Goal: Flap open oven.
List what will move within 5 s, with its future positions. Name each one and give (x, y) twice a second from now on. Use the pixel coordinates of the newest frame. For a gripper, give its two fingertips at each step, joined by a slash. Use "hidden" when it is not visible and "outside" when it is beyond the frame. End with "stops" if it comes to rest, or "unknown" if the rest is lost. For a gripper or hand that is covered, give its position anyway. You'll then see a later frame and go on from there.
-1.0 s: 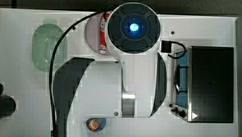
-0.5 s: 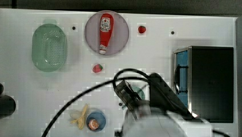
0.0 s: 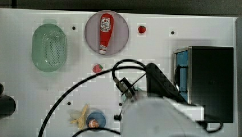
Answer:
blue oven door with black handle: (182, 79) (182, 79) (182, 79) (182, 79) (182, 79) (182, 79) (182, 79) (182, 79) (181, 79) (171, 79) (162, 78)
gripper: (140, 102)/(130, 91) (141, 103)/(134, 97) (165, 95)/(157, 92) (183, 92)/(176, 89) (188, 84)/(182, 83) (189, 84)/(182, 82) (188, 83)/(182, 81) (189, 83)/(182, 82) (180, 81)/(174, 80) (167, 78)/(161, 78) (151, 79)/(147, 80)

